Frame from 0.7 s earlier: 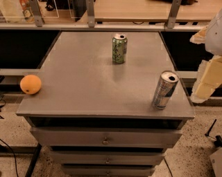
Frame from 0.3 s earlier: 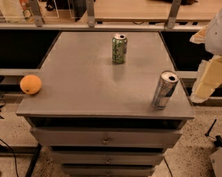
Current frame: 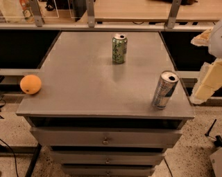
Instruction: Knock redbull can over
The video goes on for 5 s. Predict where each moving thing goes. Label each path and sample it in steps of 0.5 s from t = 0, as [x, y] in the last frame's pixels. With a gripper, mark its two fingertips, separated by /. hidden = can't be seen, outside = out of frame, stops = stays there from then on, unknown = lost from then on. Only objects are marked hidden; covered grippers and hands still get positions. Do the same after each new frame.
silver and blue Red Bull can: [165, 90] [166, 90] [166, 90] [166, 90] [165, 90] [165, 90] [165, 90] [165, 90] [163, 91] [159, 90] [150, 86]
robot gripper with cream fingers: [191, 42]/[192, 102] [190, 53]/[188, 105] [188, 60]/[184, 107] [185, 64]/[180, 110] [182, 67]/[177, 113] [175, 68]/[169, 113] [165, 71]/[160, 109] [162, 77]/[156, 99] [159, 80]/[154, 97] [154, 80]/[150, 97] [144, 76]/[142, 94]

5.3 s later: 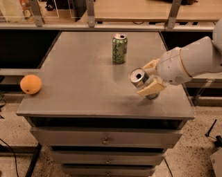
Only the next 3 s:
silver and blue Red Bull can: [144, 84] [141, 76] [145, 71] [154, 71] [159, 78] [161, 84] [159, 86]
robot gripper with cream fingers: [137, 74]/[136, 92] [133, 68]/[134, 85] [135, 64]/[138, 82] [143, 65]/[148, 83] [148, 71]/[155, 90] [149, 77]/[157, 96] [147, 79]/[154, 97]

